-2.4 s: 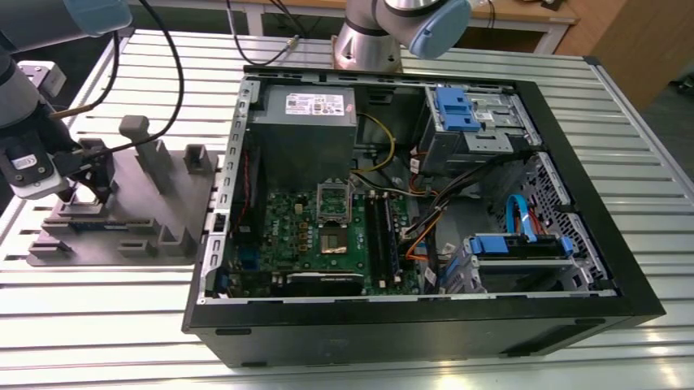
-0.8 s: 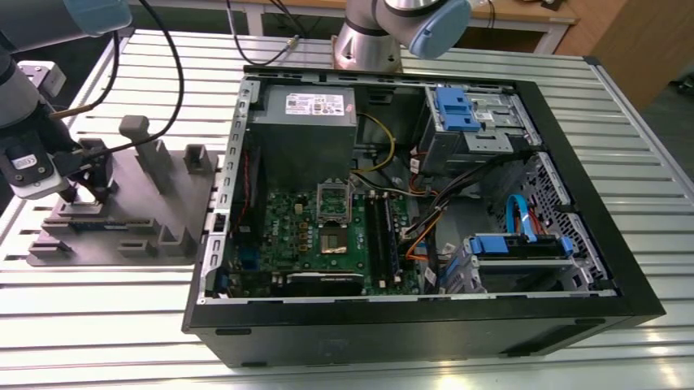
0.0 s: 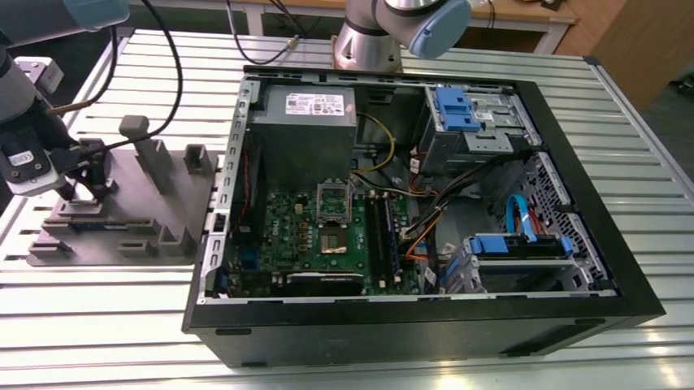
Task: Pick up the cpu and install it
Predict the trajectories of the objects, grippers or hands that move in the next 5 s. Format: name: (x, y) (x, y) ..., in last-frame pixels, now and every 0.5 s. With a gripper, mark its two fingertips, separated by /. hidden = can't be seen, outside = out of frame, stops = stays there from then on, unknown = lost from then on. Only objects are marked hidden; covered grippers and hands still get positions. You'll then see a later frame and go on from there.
silver square CPU chip: (85, 193) (84, 192) (83, 191) (82, 190) (81, 189) (80, 187) (79, 186) (78, 184) (77, 183) stops
gripper: (109, 203)/(82, 203) (108, 201)/(81, 202) (107, 201)/(80, 201) (107, 200)/(80, 201) (106, 200)/(79, 200) (106, 199)/(79, 200) (102, 195)/(75, 196) stops

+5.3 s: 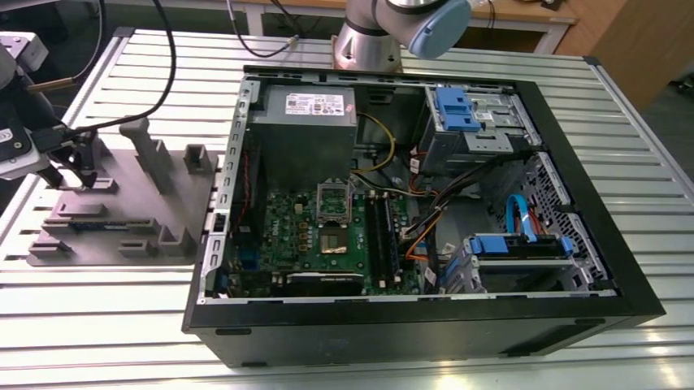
gripper: (99, 191)/(71, 191) (98, 190)/(70, 191) (98, 190)/(69, 190) (97, 189)/(69, 190) (96, 188)/(68, 189) (96, 187)/(67, 188) (92, 183)/(64, 184) stops

